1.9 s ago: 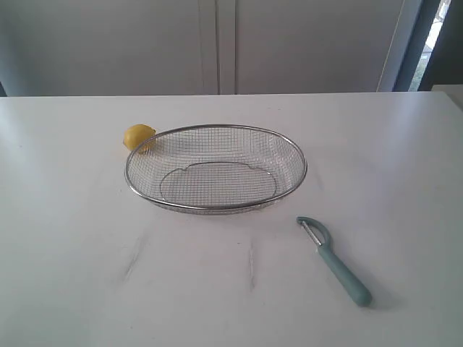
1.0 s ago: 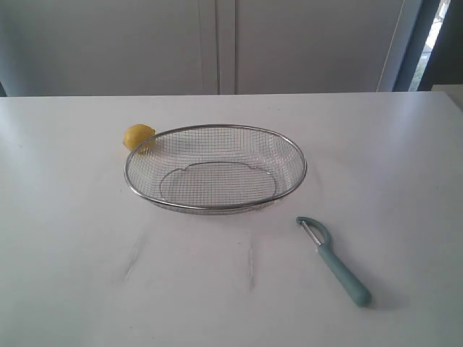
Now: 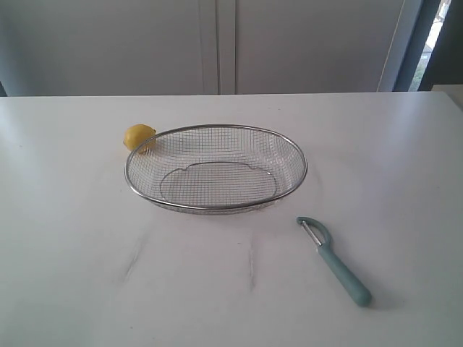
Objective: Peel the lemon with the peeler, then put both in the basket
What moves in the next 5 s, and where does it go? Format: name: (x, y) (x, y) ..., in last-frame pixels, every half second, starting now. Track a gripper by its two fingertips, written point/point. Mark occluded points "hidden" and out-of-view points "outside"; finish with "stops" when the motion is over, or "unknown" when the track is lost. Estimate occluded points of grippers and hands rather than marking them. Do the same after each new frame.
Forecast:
robot's right gripper: outside outside outside (398, 236)/(398, 236) (341, 244)/(343, 244) (330, 263)/(351, 256) (327, 274)/(349, 267) (326, 274)/(348, 267) (327, 280)/(348, 273) (331, 282)/(348, 277) (332, 282)/(348, 278)

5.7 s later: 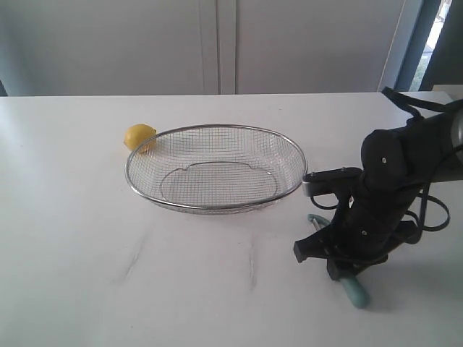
teal peeler: (339, 261) (347, 267) (352, 231) (357, 209) (355, 205) (354, 203) stops
robot's right gripper: (331, 282)/(349, 279) (337, 284)/(355, 281) (341, 249)/(360, 246) (344, 226)/(364, 223) (344, 222)/(363, 219) (342, 217)/(361, 214) stops

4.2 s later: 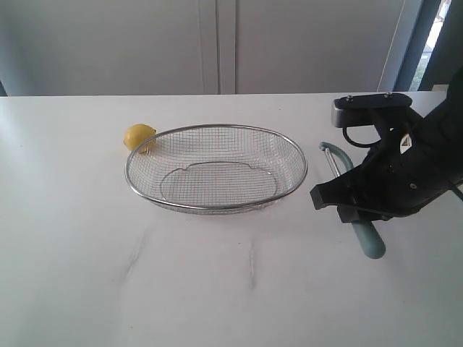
robot's left gripper: outside outside outside (55, 138)/(57, 139) (77, 134)/(79, 134) (112, 116)/(113, 117) (133, 120)/(134, 121) (128, 115)/(147, 127) (132, 125)/(154, 139) (136, 132)/(157, 146) (139, 135)/(158, 146)

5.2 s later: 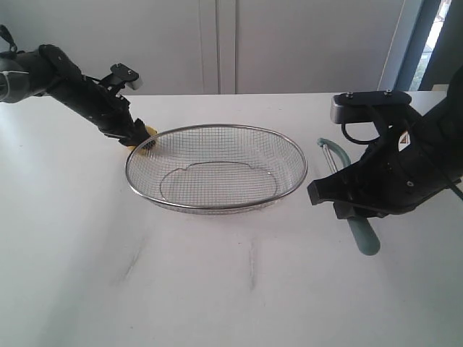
yellow lemon: (142, 140) (134, 134) (128, 118) (125, 101) (135, 88) (154, 104) (194, 152) (200, 144) (204, 136) (216, 119) (218, 115)
teal peeler: (349, 197) (349, 197) (349, 194) (348, 191) (347, 187) (346, 191) (337, 197) (310, 163) (290, 163) (268, 168) (251, 170)
robot's left gripper: (139, 136)/(158, 147) (131, 131)/(150, 140) (119, 105)/(139, 114) (127, 108)/(145, 116) (134, 81)/(149, 89) (150, 98)/(164, 112) (192, 144)/(209, 167) (197, 135)/(216, 157) (199, 129)/(217, 151) (215, 105)/(234, 128) (216, 103)/(234, 126)
robot's right gripper: (337, 213)/(356, 211) (337, 213)/(356, 211) (336, 211)/(355, 209) (334, 206)/(354, 205) (333, 203)/(352, 202) (334, 206)/(353, 204) (324, 220)/(343, 218) (299, 179)/(315, 178) (275, 180)/(289, 181) (254, 183)/(267, 186) (232, 182)/(243, 188)

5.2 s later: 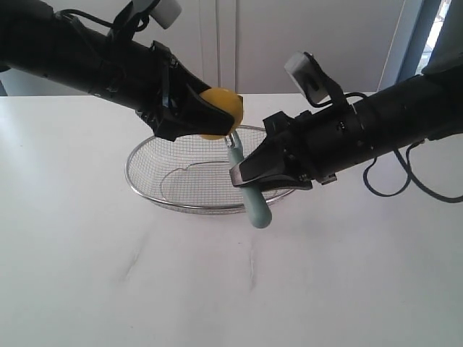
teal peeler: (244, 171) (262, 152) (267, 143) (271, 137) (261, 148) (252, 159) (246, 164) (253, 149) (257, 137) (258, 133) (256, 148)
robot's right gripper: (231, 181)/(242, 187) (252, 164)/(261, 171) (253, 151)/(263, 158) (257, 149)/(267, 157) (255, 162)/(266, 170) (236, 179)/(248, 186) (230, 177)/(242, 185) (239, 162)/(251, 170) (241, 145)/(253, 153) (242, 144)/(254, 153) (246, 155)/(257, 163)

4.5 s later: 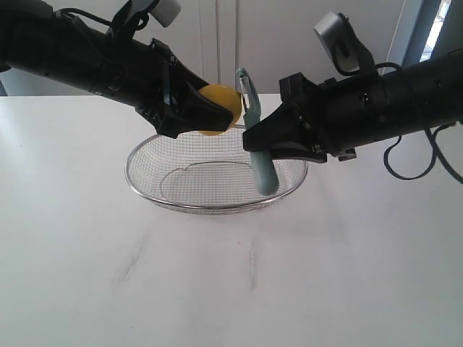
teal peeler: (258, 132) (256, 147) (252, 159) (250, 155) (255, 143) (260, 153) (264, 163) (252, 158) (249, 149) (254, 128) (263, 118)
robot's right gripper: (242, 145)/(254, 153) (246, 153)/(258, 161) (238, 172)/(249, 180) (233, 172)/(244, 181) (240, 142)/(252, 151) (246, 145)/(257, 153) (256, 171)/(269, 177) (234, 166)/(244, 175) (233, 161)/(243, 171) (238, 141)/(249, 151) (243, 122)/(255, 131)

